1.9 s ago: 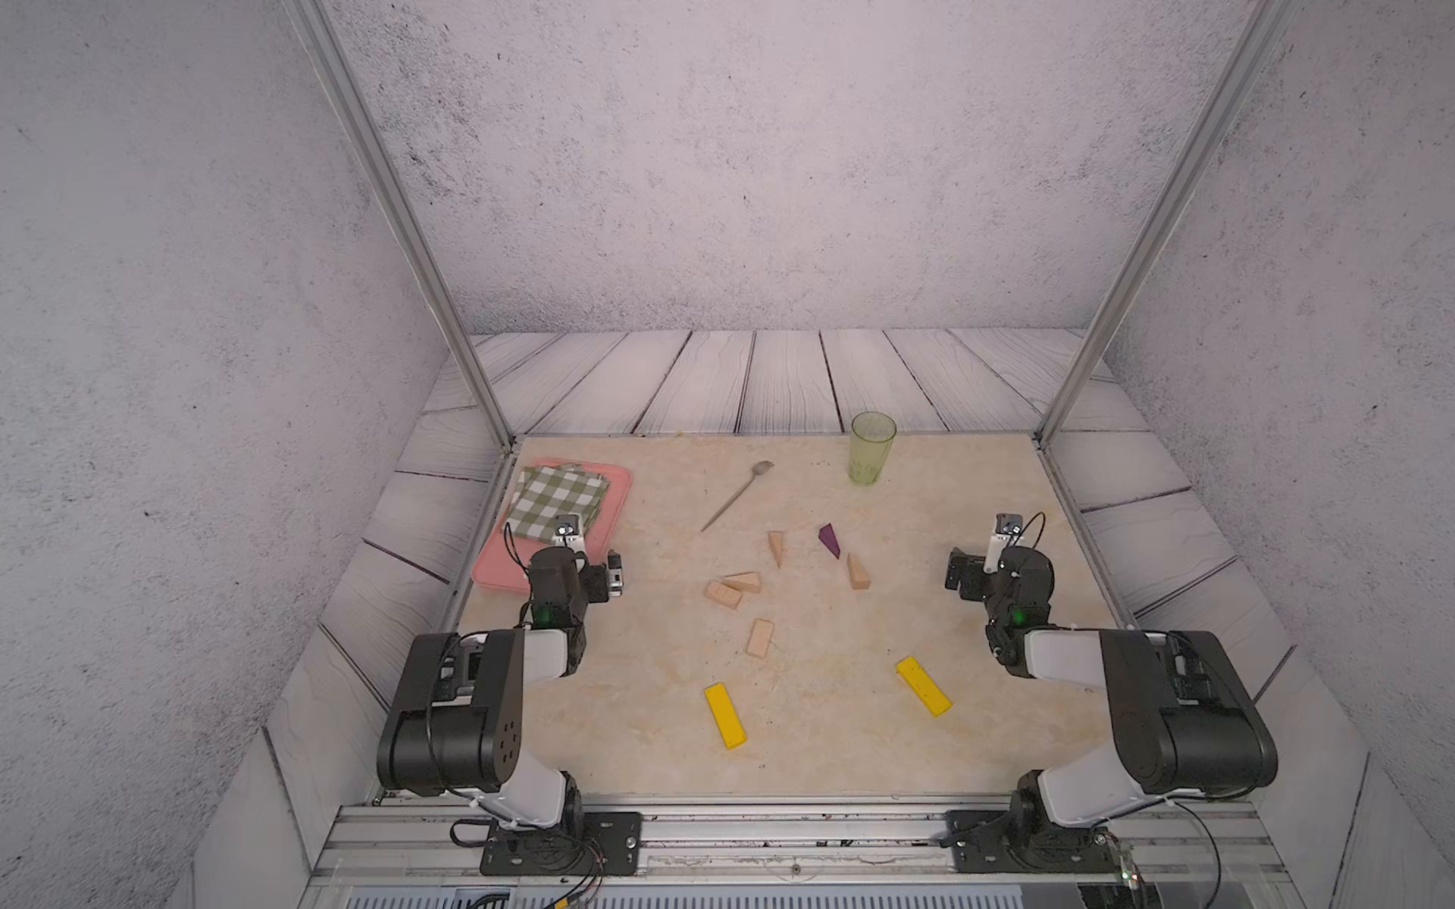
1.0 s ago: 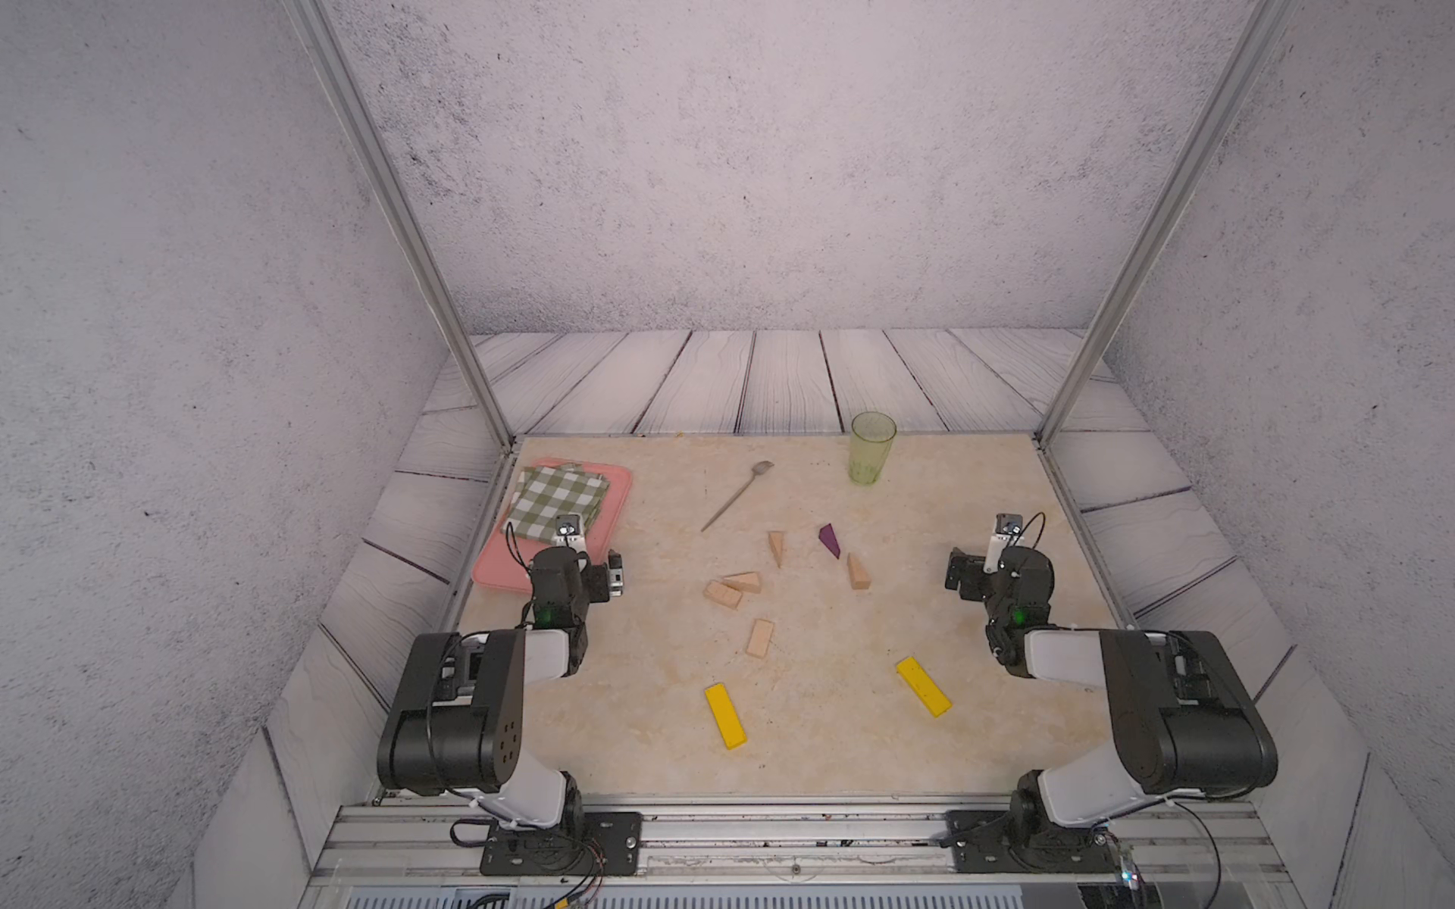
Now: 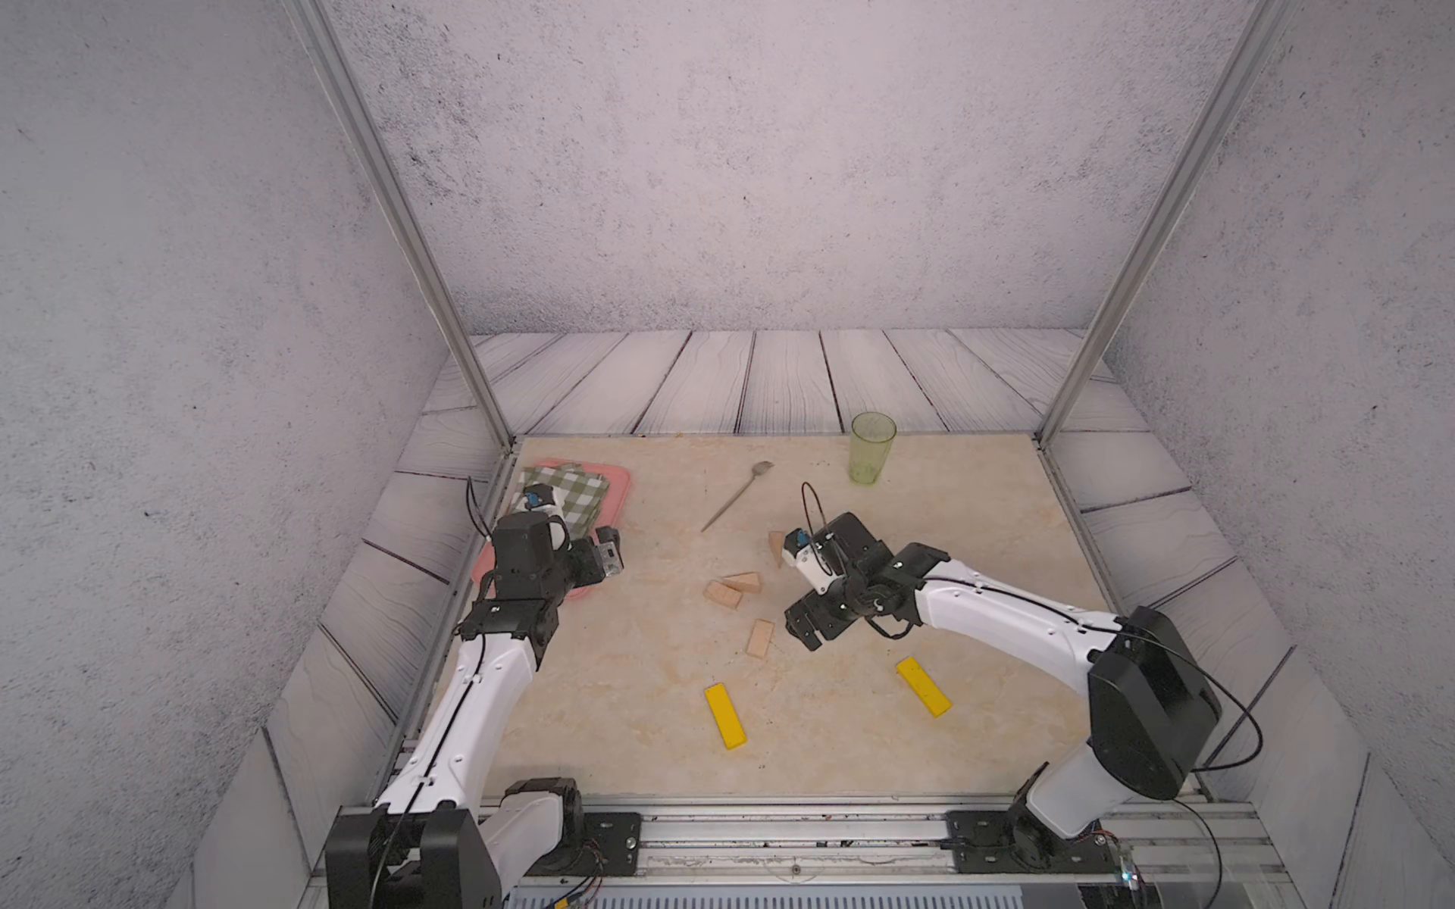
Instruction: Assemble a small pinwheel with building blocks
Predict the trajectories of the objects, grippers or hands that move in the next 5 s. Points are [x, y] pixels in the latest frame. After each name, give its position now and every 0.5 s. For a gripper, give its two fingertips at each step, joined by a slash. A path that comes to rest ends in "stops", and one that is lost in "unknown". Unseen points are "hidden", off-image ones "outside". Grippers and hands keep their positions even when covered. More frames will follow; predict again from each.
wooden rectangular block: [759, 636] hidden hidden hidden hidden [807, 595] stops
left gripper: [614, 543]/[618, 570] [623, 577]/[630, 604] [623, 577]/[630, 604] [623, 577]/[630, 604] [623, 577]/[630, 604] [618, 579]/[628, 609] [609, 586]/[621, 614] stops
right gripper: [809, 648]/[791, 623] [768, 650]/[748, 641] [767, 642]/[748, 629] [788, 617]/[776, 601] [809, 596]/[804, 578] [807, 595]/[800, 575] [732, 589]/[730, 566] [721, 600]/[725, 579] stops

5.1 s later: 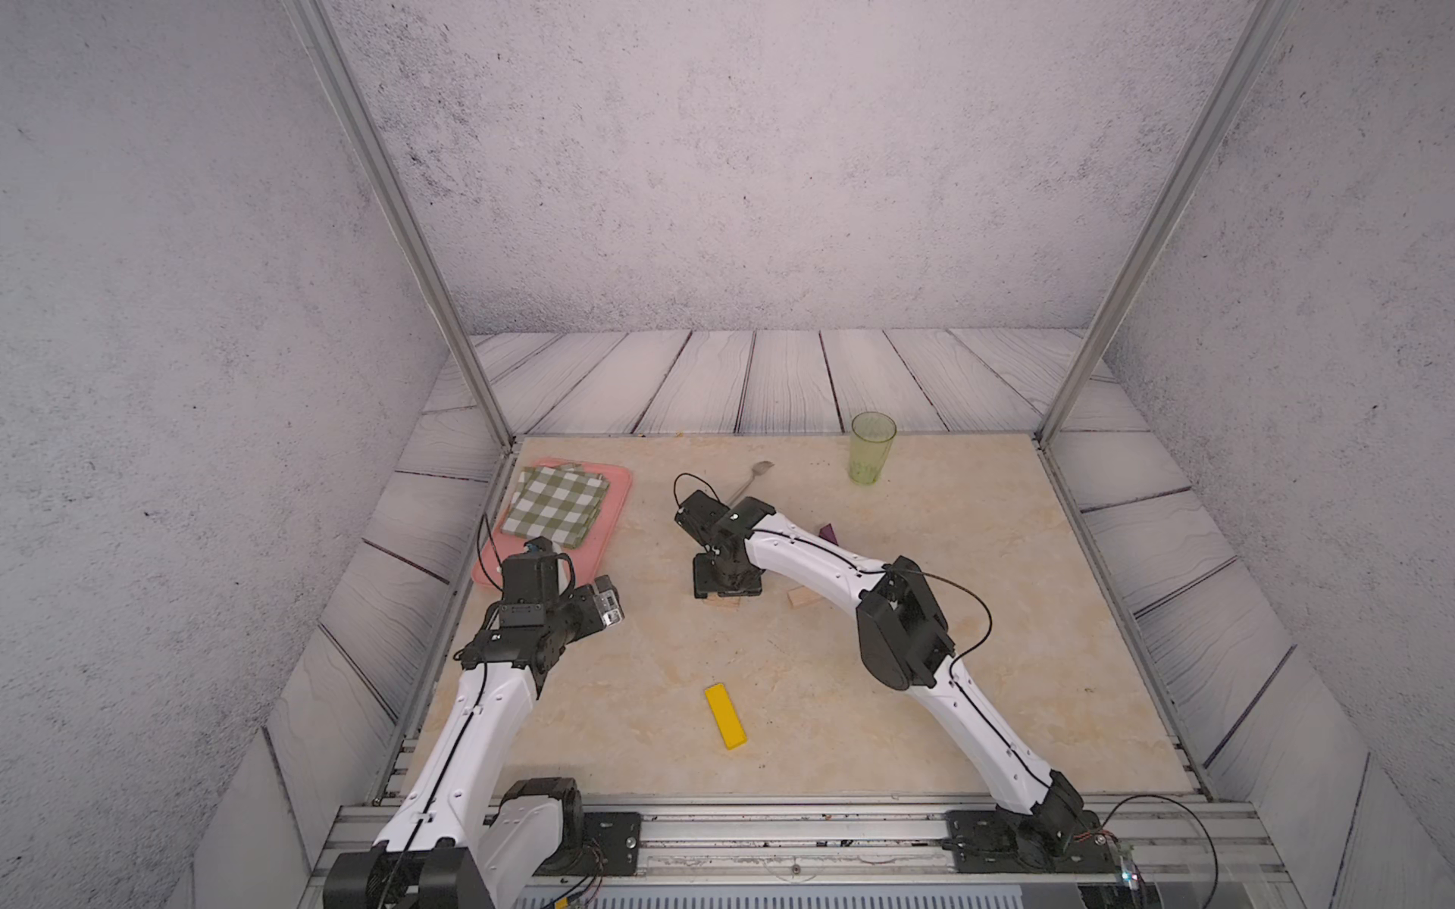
wooden rectangular block: [725, 593] [768, 629] [814, 629] [830, 618] [832, 614] hidden hidden hidden hidden hidden [812, 607]
right gripper: [725, 600]/[725, 582] [771, 636]/[766, 618] [816, 636]/[812, 618] [832, 624]/[826, 606] [834, 620]/[827, 602] [831, 620]/[824, 602] [820, 618]/[816, 600] [817, 614]/[812, 596] stops

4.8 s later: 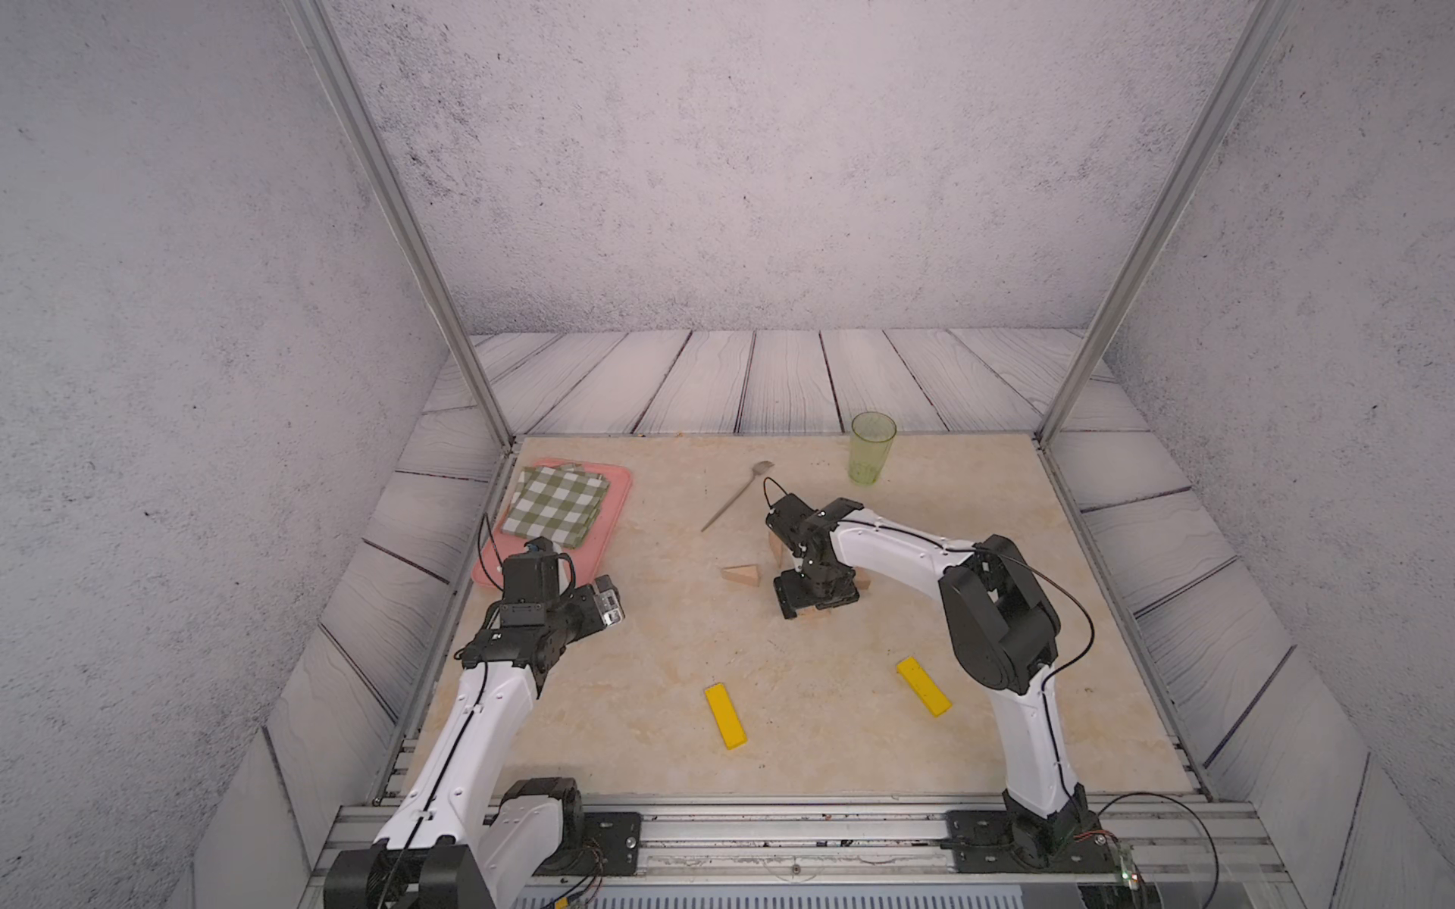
left gripper: [609, 589]/[621, 616] [633, 583]/[638, 612] [657, 578]/[656, 608] [721, 552]/[709, 580] [735, 544]/[725, 566] [737, 560]/[729, 579] [738, 581]/[734, 602] [701, 598]/[700, 623] [664, 615]/[666, 644] stops
right gripper: [812, 611]/[807, 591] [814, 603]/[808, 581] [816, 595]/[809, 570] [854, 606]/[849, 579] [862, 619]/[859, 591] [856, 618]/[855, 590] [836, 607]/[834, 581] [799, 596]/[788, 578] [762, 585]/[742, 575] [762, 590]/[745, 584] [764, 609]/[754, 597]

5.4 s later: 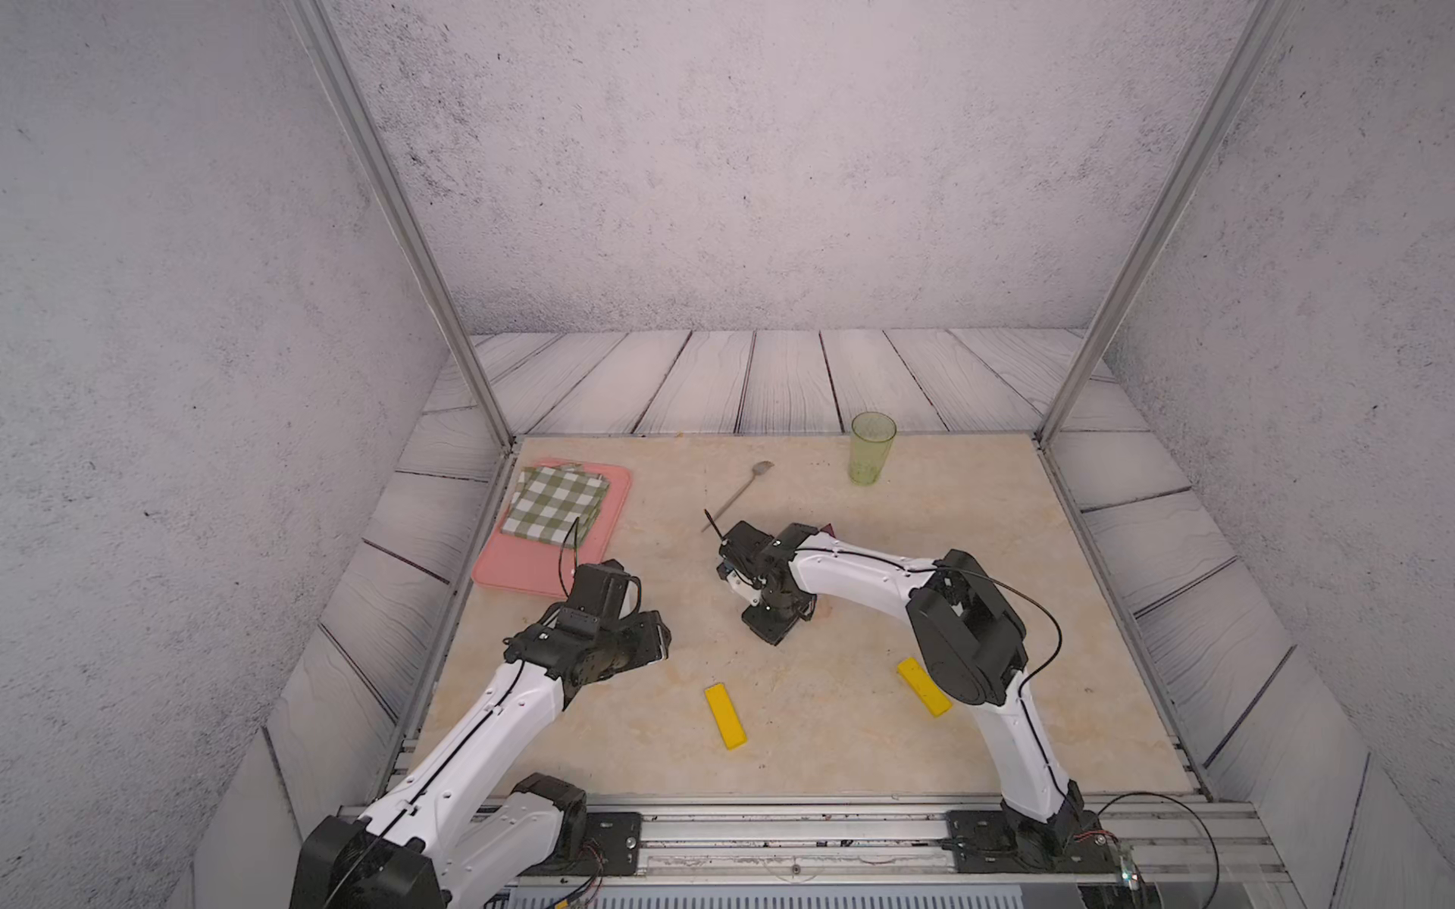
left gripper: [662, 627]/[666, 657] [668, 627]/[672, 656] [685, 607]/[681, 635] [706, 592]/[697, 619] [746, 600]/[736, 621] [768, 606]/[761, 624] [765, 610]/[764, 629] [764, 615]/[768, 633] [773, 614]/[768, 632] [760, 603]/[742, 625] [718, 612]/[705, 641]
right gripper: [766, 625]/[762, 607] [774, 621]/[764, 598] [797, 593]/[784, 568] [824, 577]/[809, 550] [865, 613]/[853, 586] [890, 637]/[881, 609] [890, 639]/[881, 611] [889, 639]/[880, 611] [885, 635]/[877, 608] [862, 620]/[859, 594] [829, 602]/[834, 579]

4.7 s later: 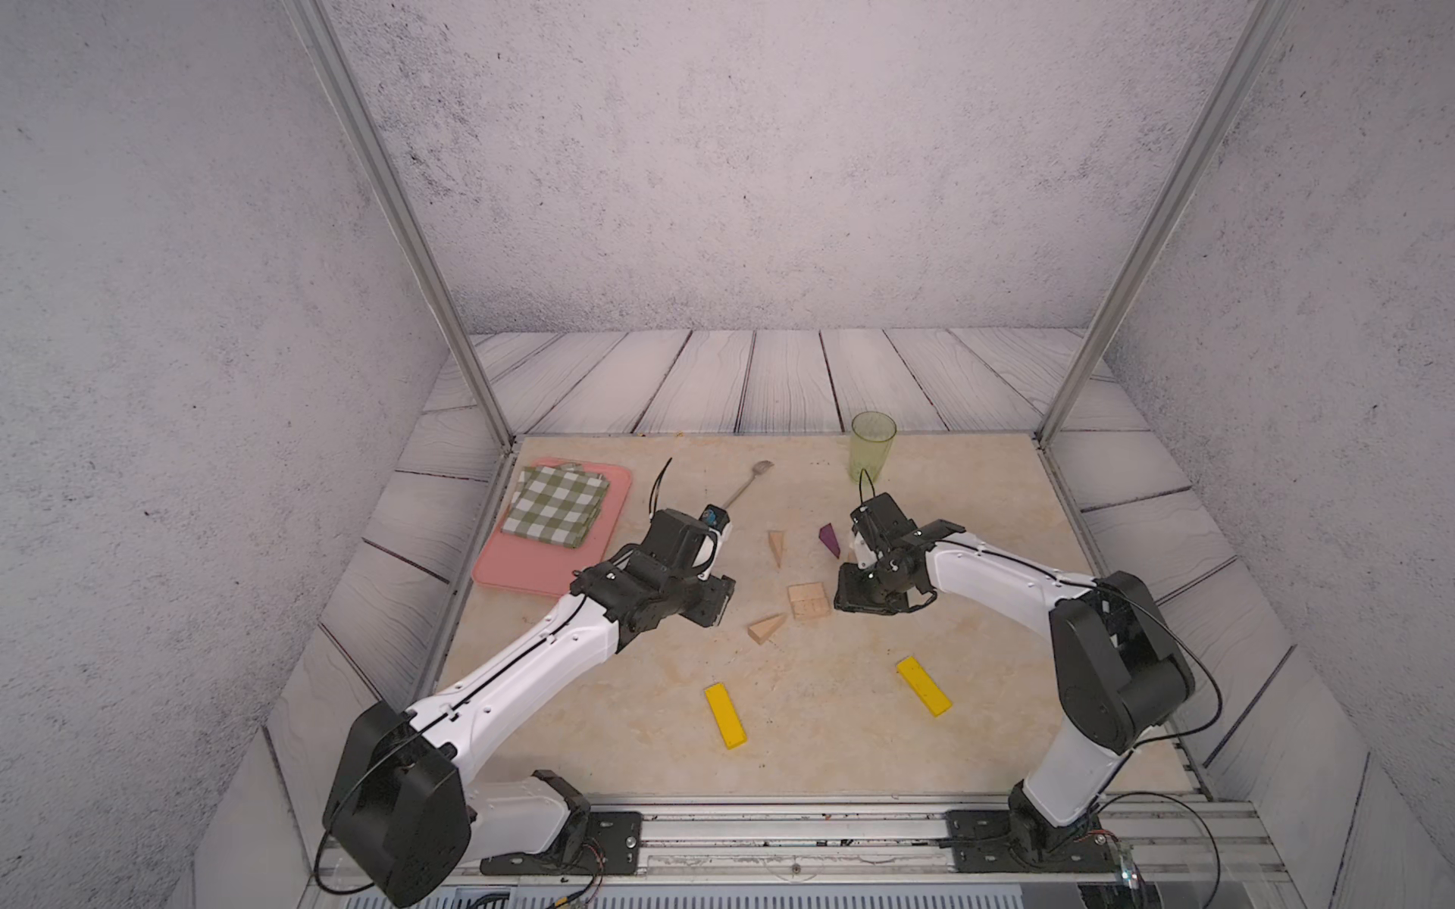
left gripper: [730, 598]/[716, 625] [707, 625]/[696, 654] [707, 625]/[696, 657] [707, 622]/[696, 653] [707, 604]/[698, 634] [697, 616]/[690, 647] [694, 628]/[687, 660] stops
right gripper: [841, 609]/[843, 584] [818, 595]/[825, 575] [814, 598]/[821, 578] [814, 590]/[819, 569] [806, 541]/[800, 516] [787, 544]/[766, 541] [788, 545]/[767, 545] [781, 551]/[761, 553] [779, 554]/[760, 560] [778, 558]/[761, 566] [778, 562]/[762, 572]

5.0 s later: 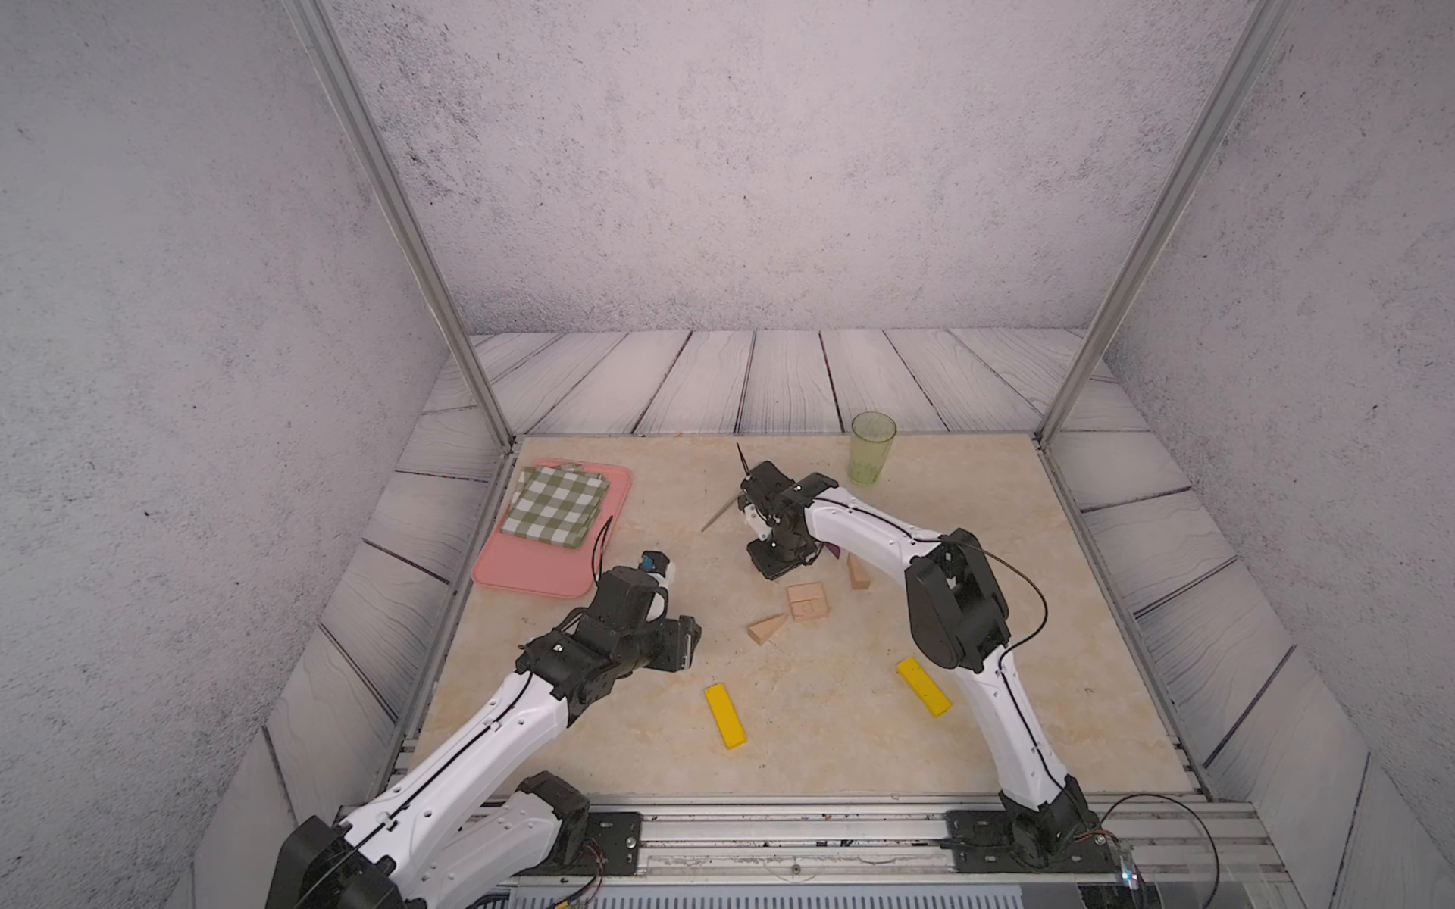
right gripper: [778, 561]/[762, 570] [785, 571]/[767, 583] [791, 563]/[773, 573] [825, 541]/[805, 547] [833, 536]/[814, 542] [837, 534]/[818, 541] [840, 542]/[821, 544] [835, 551]/[817, 548] [832, 554]/[814, 550] [837, 554]/[814, 552] [864, 557]/[843, 561]

